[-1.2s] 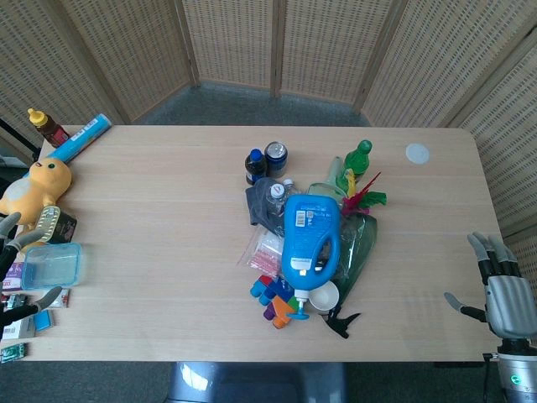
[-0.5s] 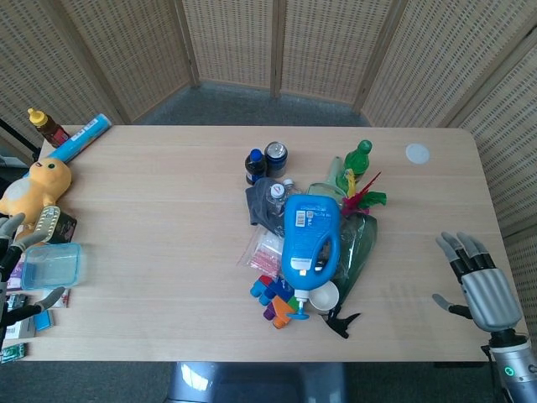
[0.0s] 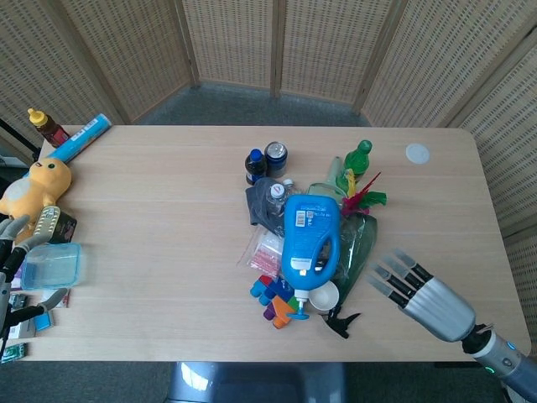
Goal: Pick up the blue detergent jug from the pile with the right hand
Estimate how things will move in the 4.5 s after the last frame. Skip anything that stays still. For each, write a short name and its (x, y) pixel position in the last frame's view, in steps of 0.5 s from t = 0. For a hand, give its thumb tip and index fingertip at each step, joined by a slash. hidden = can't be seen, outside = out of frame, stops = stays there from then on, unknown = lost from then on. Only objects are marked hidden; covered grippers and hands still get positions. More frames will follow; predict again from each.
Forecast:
blue detergent jug: (310, 244) (310, 244) (310, 244) (310, 244) (310, 244) (310, 244) (315, 242) (335, 239) (337, 241) (303, 211)
multicolored toy blocks: (276, 299) (276, 299) (276, 299) (276, 299) (276, 299) (276, 299) (289, 303) stops
white cup: (324, 296) (324, 296) (324, 296) (324, 296) (324, 296) (327, 291) (333, 290) stops
right robot hand: (392, 303)/(368, 278) (346, 320)/(322, 302) (313, 327)/(294, 326) (295, 318)/(272, 312) (286, 324)/(260, 323) (292, 318)/(267, 311) (307, 316)/(294, 313) (327, 317)/(317, 311) (337, 313)/(326, 308) (345, 283)/(332, 278)

